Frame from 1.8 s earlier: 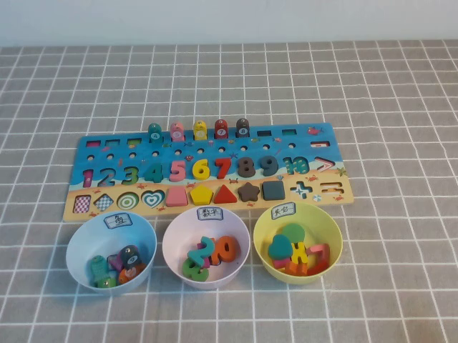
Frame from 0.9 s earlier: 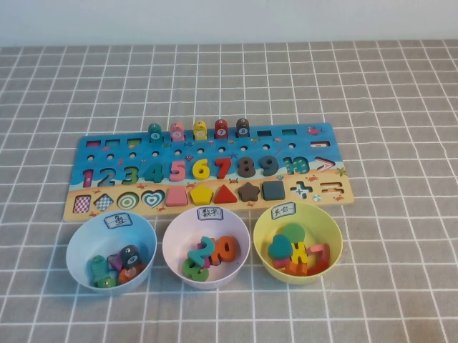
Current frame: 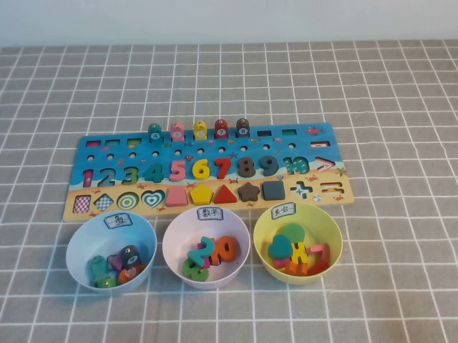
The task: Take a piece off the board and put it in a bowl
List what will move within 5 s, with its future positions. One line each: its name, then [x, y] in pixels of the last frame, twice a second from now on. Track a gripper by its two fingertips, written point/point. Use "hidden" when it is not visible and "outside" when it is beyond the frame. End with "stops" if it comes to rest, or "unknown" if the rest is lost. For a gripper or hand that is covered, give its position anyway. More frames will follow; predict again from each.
black robot gripper: outside outside outside [345, 204]/[355, 204] [267, 198]/[287, 192] [265, 199]/[289, 193] [263, 200]/[291, 194] [263, 203]/[292, 197] [264, 204]/[292, 199] [262, 200]/[291, 195] [263, 198]/[291, 193]

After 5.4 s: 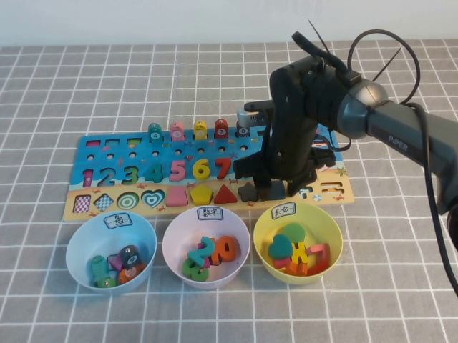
dark blue-gray square block: [273, 190] [278, 182] [284, 174] [291, 174] [307, 205] [323, 236] [335, 263] [328, 270] [318, 252] [303, 228] [300, 237]
black robot gripper: [264, 199]/[291, 196] [269, 190]/[295, 187] [273, 180]/[299, 177] [280, 180]/[305, 176] [297, 212]/[320, 204] [314, 245]/[335, 232] [326, 274]/[345, 258] [319, 281]/[339, 264] [308, 263]/[329, 246] [293, 239]/[314, 224] [290, 245]/[311, 230]

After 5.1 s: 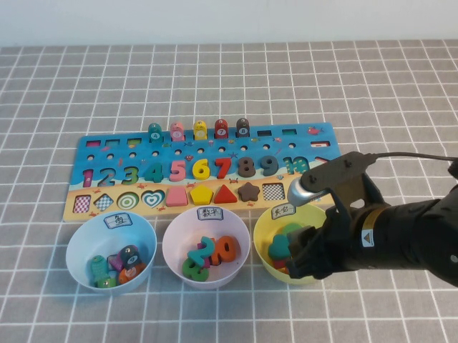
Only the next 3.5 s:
dark blue-gray square block: [299, 239] [299, 255] [300, 262] stops
black robot gripper: [289, 247]/[310, 232] [296, 255]/[316, 231] [330, 264]/[346, 244] [342, 262]/[354, 250] outside outside outside outside

